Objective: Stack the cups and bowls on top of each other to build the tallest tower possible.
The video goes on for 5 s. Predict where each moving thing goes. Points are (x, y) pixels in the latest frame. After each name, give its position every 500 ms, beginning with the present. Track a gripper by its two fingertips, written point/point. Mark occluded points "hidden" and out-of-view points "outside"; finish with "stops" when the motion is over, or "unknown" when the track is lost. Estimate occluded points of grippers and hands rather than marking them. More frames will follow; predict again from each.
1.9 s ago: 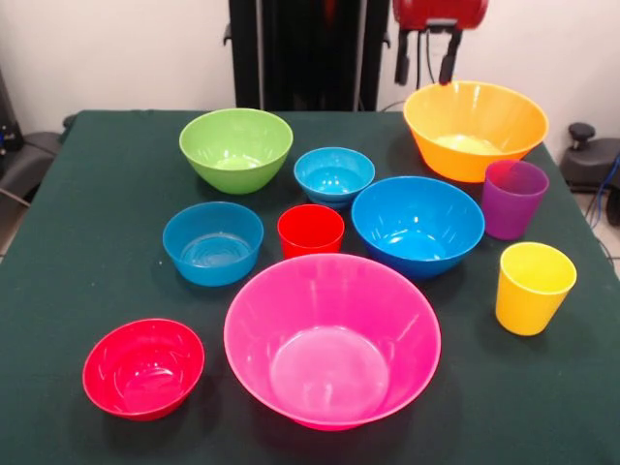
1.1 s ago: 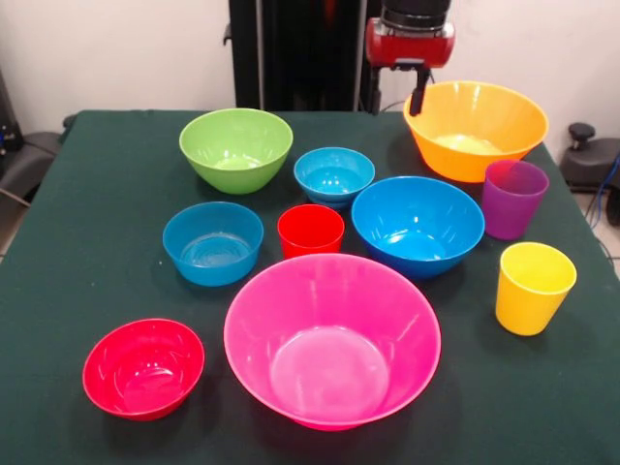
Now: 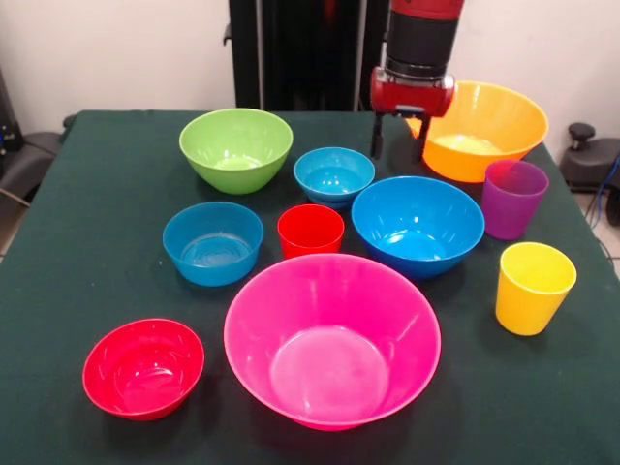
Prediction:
gripper: (414, 162)/(384, 159) (417, 182)/(388, 174) (404, 187)/(378, 176) (406, 187)/(379, 175) (425, 172)/(397, 160) (442, 155)/(413, 144) (435, 157)/(407, 145) (424, 170)/(396, 158) (416, 187)/(389, 175) (409, 199)/(383, 187) (402, 207)/(377, 195)

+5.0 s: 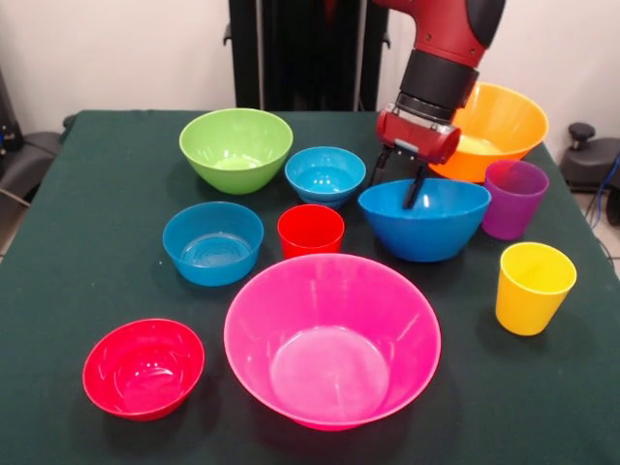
large blue bowl: (423, 218) (421, 212) (422, 214) (431, 229) (431, 229) (433, 229) (440, 236) (449, 239) (458, 240) (469, 239) (483, 236)
yellow cup: (534, 288) (534, 288) (534, 288) (534, 288) (534, 288) (534, 288) (534, 288) (539, 288) (548, 287) (561, 288) (570, 302)
gripper: (403, 206)/(378, 194) (401, 209)/(376, 197) (402, 211)/(377, 198) (407, 217)/(382, 204) (413, 219)/(387, 207) (420, 220)/(393, 208) (413, 216)/(401, 211) (408, 215)/(408, 214) (409, 215)/(409, 215) (411, 216)/(411, 216) (422, 216)/(422, 216)

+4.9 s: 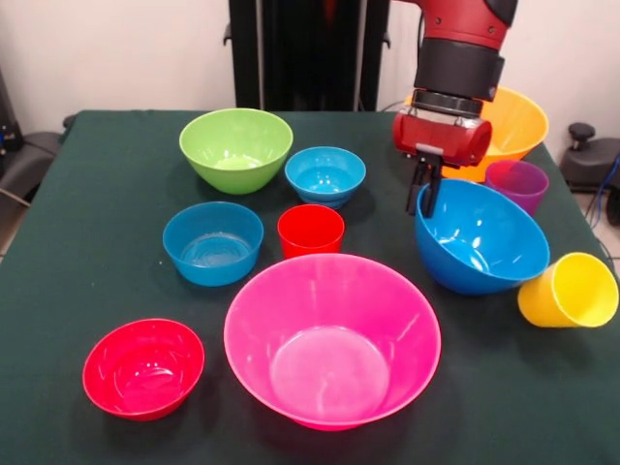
large blue bowl: (480, 236) (495, 234) (489, 223) (482, 204) (480, 176) (484, 156) (482, 144) (449, 129) (344, 115) (303, 105) (307, 84)
yellow cup: (569, 292) (577, 345) (540, 352) (497, 353) (476, 352) (488, 353) (514, 354) (532, 355) (531, 355) (525, 355) (522, 355)
gripper: (420, 216)/(420, 216) (432, 216)/(432, 216) (429, 208)/(429, 208) (419, 191)/(419, 191) (419, 161)/(419, 161) (419, 145)/(419, 145) (420, 136)/(420, 136) (401, 121)/(401, 121) (302, 109)/(302, 109) (246, 94)/(246, 94) (256, 82)/(256, 82)

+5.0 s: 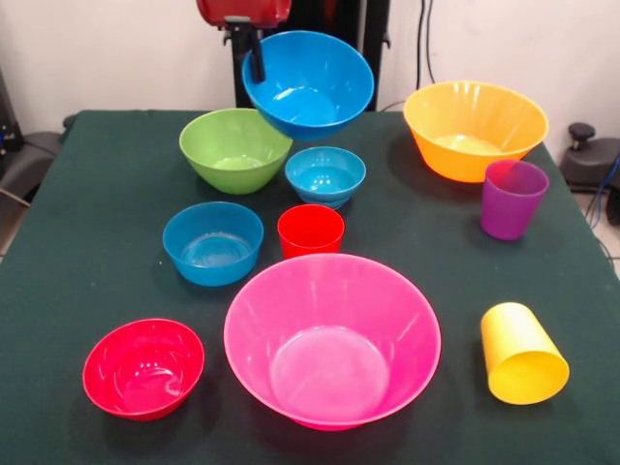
large blue bowl: (307, 84) (306, 72) (306, 65) (309, 75) (313, 103) (291, 131) (267, 151) (262, 165) (257, 181) (249, 197) (245, 209)
green bowl: (236, 150) (236, 150) (236, 150) (236, 150) (225, 152) stops
red cup: (311, 239) (311, 239) (311, 239) (311, 239) (311, 239) (311, 239) (311, 239) (314, 241) (326, 242) (336, 243) (338, 243)
translucent blue bowl: (213, 243) (213, 243) (213, 243) (213, 243) (213, 243) (213, 243) (213, 243) (213, 243) (216, 241) (223, 239) (226, 242)
gripper: (256, 82)/(256, 82) (261, 76)/(261, 76) (258, 68)/(258, 68) (266, 83)/(266, 83) (266, 116)/(266, 116) (242, 140)/(242, 140) (211, 157)/(211, 157) (210, 172)/(210, 172) (205, 188)/(205, 188) (199, 203)/(199, 203) (194, 212)/(194, 212)

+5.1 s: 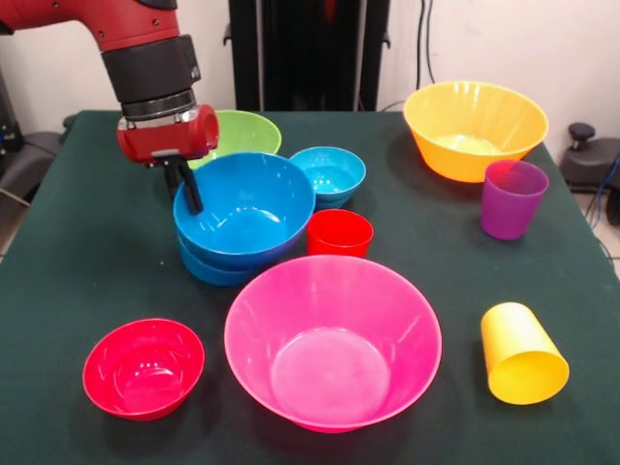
large blue bowl: (244, 210) (290, 212) (344, 197) (357, 177) (332, 166) (236, 171) (235, 185) (258, 202) (262, 209) (257, 217) (247, 230)
red cup: (338, 243) (374, 250) (406, 264) (409, 263) stops
translucent blue bowl: (226, 243) (236, 243) (212, 262) (212, 262) (212, 262) (212, 262) (212, 262) (227, 252) (230, 252) (229, 257) (223, 265)
large pink bowl: (333, 343) (334, 344) (335, 346) (335, 346) (335, 346) (335, 346) (335, 346) (335, 346) (335, 346) (336, 349) (342, 360)
gripper: (194, 213)/(194, 213) (230, 219)/(230, 219) (291, 208)/(291, 208) (367, 185)/(367, 185) (241, 171)/(241, 171) (162, 176)/(162, 176) (177, 200)/(177, 200) (207, 220)/(207, 220) (212, 226)/(212, 226) (208, 236)/(208, 236) (196, 253)/(196, 253)

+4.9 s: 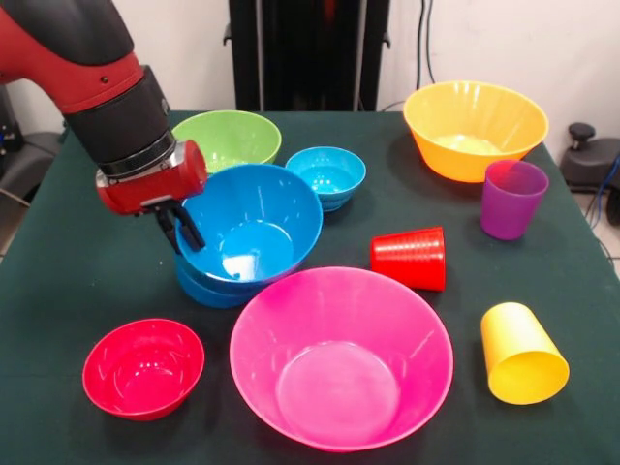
large blue bowl: (248, 229) (241, 236) (238, 238) (230, 234) (214, 224) (209, 222) (208, 223) (208, 223) (208, 223) (208, 223) (205, 230)
translucent blue bowl: (225, 264) (218, 269) (215, 271) (212, 272) (205, 272) stops
gripper: (198, 250)/(198, 250) (190, 261)/(190, 261) (187, 262)/(187, 262) (177, 255)/(177, 255) (159, 244)/(159, 244) (154, 243)/(154, 243) (153, 243)/(153, 243) (153, 243)/(153, 243) (153, 243)/(153, 243) (153, 243)/(153, 243) (167, 240)/(139, 247)

